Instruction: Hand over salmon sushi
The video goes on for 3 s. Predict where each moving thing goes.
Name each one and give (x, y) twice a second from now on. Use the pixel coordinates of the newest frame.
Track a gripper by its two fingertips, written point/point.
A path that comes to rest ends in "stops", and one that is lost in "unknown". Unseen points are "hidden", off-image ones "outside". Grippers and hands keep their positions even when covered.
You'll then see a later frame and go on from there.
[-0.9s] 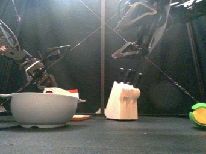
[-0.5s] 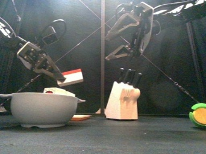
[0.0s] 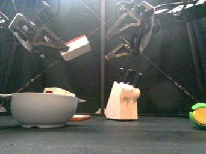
salmon sushi block: (75, 48) (87, 53) (91, 54) stops
left gripper: (68, 50)/(65, 56) (80, 55)/(76, 59) (85, 56)/(80, 60) stops
right gripper: (106, 38)/(105, 57) (99, 36)/(99, 53) (94, 40)/(96, 55) (95, 46)/(96, 62) (91, 46)/(94, 63) (92, 48)/(93, 63) (92, 52)/(91, 59)

